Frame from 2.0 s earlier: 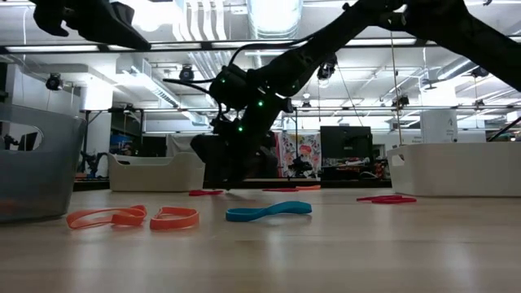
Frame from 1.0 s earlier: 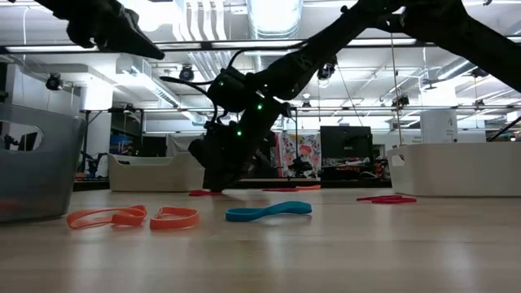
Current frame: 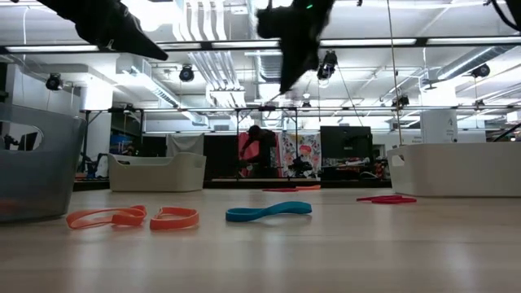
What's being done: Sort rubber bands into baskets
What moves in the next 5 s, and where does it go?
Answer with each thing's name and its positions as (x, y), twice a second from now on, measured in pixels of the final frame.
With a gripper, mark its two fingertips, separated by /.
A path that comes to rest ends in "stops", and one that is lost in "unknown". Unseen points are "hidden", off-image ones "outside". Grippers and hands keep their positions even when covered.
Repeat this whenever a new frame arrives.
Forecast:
thin pink rubber band: (270, 103) (358, 114) (446, 126) hidden hidden hidden hidden hidden hidden hidden hidden
robot's left gripper: (167, 59)/(167, 59) (176, 67)/(176, 67) (183, 69)/(183, 69) (193, 74)/(193, 74) (195, 76)/(195, 76) (198, 81)/(198, 81) (199, 77)/(199, 77) (191, 87)/(191, 87) (156, 127)/(156, 127) (151, 161)/(146, 158) (153, 165)/(146, 161)
robot's right gripper: (282, 91)/(282, 91) (367, 74)/(367, 74) (425, 106)/(425, 106) (440, 139)/(440, 139) (415, 146)/(415, 146) (411, 146)/(413, 144) (395, 138)/(400, 133) (371, 114)/(376, 112) (366, 101)/(371, 101) stops

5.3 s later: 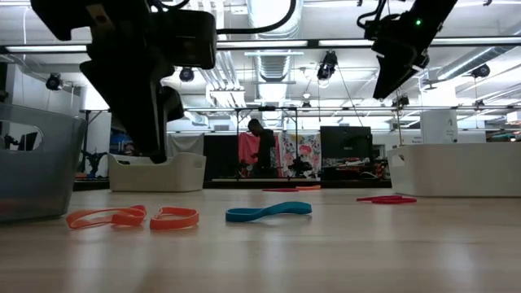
large orange rubber band: (107, 217) (107, 217) (107, 217) (107, 217) (107, 217) (108, 217) (111, 215) (110, 201) (125, 160) (76, 83) hidden
robot's left gripper: (157, 160)/(151, 154) (166, 188)/(159, 185) (146, 183)/(138, 181) (137, 199)/(128, 198) (138, 203)/(129, 202) (139, 209)/(131, 210) (142, 217)/(140, 218) (145, 199)/(145, 199) (156, 161)/(156, 161) (128, 52)/(128, 52) (14, 64)/(14, 64)
robot's right gripper: (376, 96)/(381, 96) (383, 92)/(388, 92) (382, 93)/(387, 93) (382, 93)/(387, 93) (382, 93)/(387, 93) (386, 99)/(390, 98) (388, 104)/(393, 103) (387, 103)/(392, 102) (386, 102)/(391, 102) (383, 101)/(389, 101) (382, 101)/(390, 101)

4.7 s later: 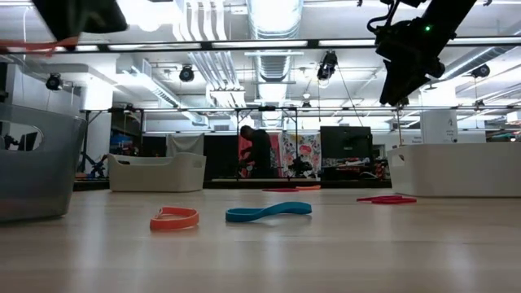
long pink rubber band: (388, 199) (388, 199) (388, 199) (388, 199) (388, 199) (389, 199) (390, 198) (376, 185) (311, 130) (282, 107) (287, 105)
small pink rubber band: (381, 199) (381, 199) (381, 199) (381, 199) (381, 199) (381, 198) (382, 198) (372, 184) (322, 127) (296, 97) (296, 96)
robot's left gripper: (68, 48)/(68, 48) outside outside (7, 103)/outside (143, 21)/(121, 14) outside (191, 0)/outside (196, 5)/outside (219, 11)/(217, 3) (251, 28)/(256, 18) (274, 74)/(289, 70)
robot's right gripper: (382, 101)/(389, 101) (382, 100)/(390, 101) (380, 99)/(390, 102) (362, 88)/(370, 91) (342, 84)/(344, 90) (380, 155)/(376, 154) (388, 193)/(380, 189) (383, 193)/(383, 193) (315, 108)/(315, 108) (294, 84)/(294, 84) (293, 84)/(293, 84)

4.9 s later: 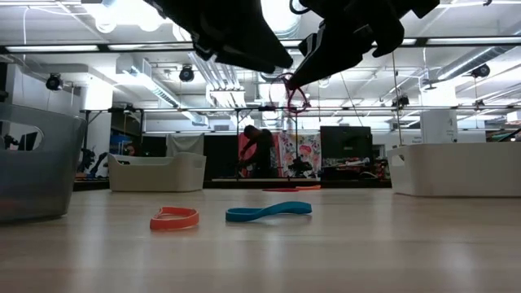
long pink rubber band: (286, 104) (291, 107) (291, 112) (276, 106) (215, 110) (179, 136) (157, 151) hidden hidden hidden hidden
small pink rubber band: (296, 96) (296, 97) (296, 95) (281, 84) (218, 90) (182, 122) (169, 132) (192, 108) (216, 84) (241, 72) (270, 76)
robot's left gripper: (273, 69)/(289, 65) (275, 87)/(287, 86) (293, 105)/(294, 106) (279, 98)/(279, 98) (220, 100)/(220, 100) (176, 119)/(176, 119) (157, 147)/(157, 147) (152, 161)/(152, 161) (211, 77)/(211, 77) (240, 51)/(240, 51) (246, 51)/(246, 49)
robot's right gripper: (293, 84)/(293, 84) (293, 83)/(293, 84) (293, 83)/(293, 83) (292, 76)/(290, 81) (300, 28)/(296, 44) (294, 41)/(292, 54) (287, 72)/(291, 79) (291, 87)/(297, 92) (254, 72)/(259, 76) (238, 63)/(244, 68) (240, 66)/(241, 67)

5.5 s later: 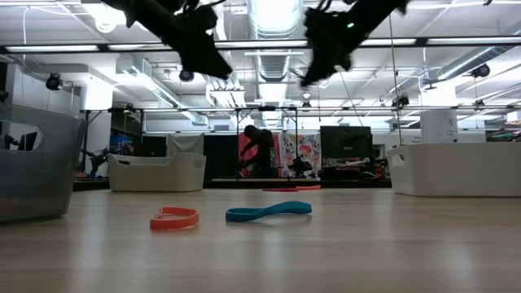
small pink rubber band: (300, 81) (400, 111) hidden hidden hidden hidden hidden hidden hidden hidden hidden
blue rubber band: (269, 212) (269, 212) (269, 212) (269, 212) (269, 212) (269, 212) (269, 211) (269, 211) (272, 208) (295, 139) (305, 123)
robot's left gripper: (228, 77)/(231, 72) (232, 79)/(233, 72) (237, 72)/(236, 61) (226, 70)/(221, 56) (249, 65)/(247, 48) (280, 143)/(286, 140) (270, 190)/(279, 193) (270, 217)/(279, 224) (281, 212)/(281, 212) (312, 108)/(312, 108) (311, 104)/(311, 104)
robot's right gripper: (297, 83)/(297, 83) (418, 109)/(418, 109) (431, 130)/(437, 126) (365, 103)/(371, 106) (369, 67)/(371, 73) (375, 55)/(375, 63) (384, 60)/(385, 70) (390, 48)/(389, 61) (380, 77)/(378, 88) (362, 118)/(354, 121) (345, 99)/(338, 108)

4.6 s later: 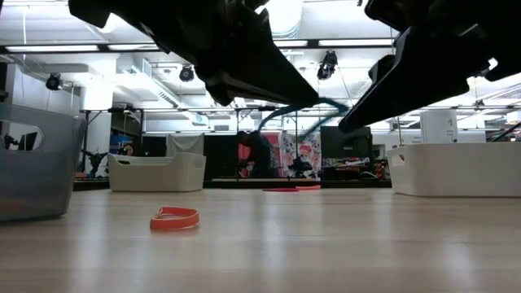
blue rubber band: (301, 122) (306, 123) (347, 118) (389, 113) (430, 108) hidden hidden hidden hidden hidden hidden
robot's left gripper: (313, 102)/(313, 102) (313, 101)/(313, 101) (319, 91)/(319, 91) (323, 85)/(327, 78) (307, 70)/(317, 51) (288, 58)/(295, 40) (281, 67)/(288, 50) (281, 67)/(288, 50) (220, 108)/(204, 97) (181, 166)/(152, 173) (182, 199)/(162, 205)
robot's right gripper: (355, 119)/(348, 122) (337, 89)/(332, 100) (332, 101)/(330, 105) (341, 102)/(341, 102) (440, 81)/(440, 81) outside outside outside outside outside outside/(384, 6)

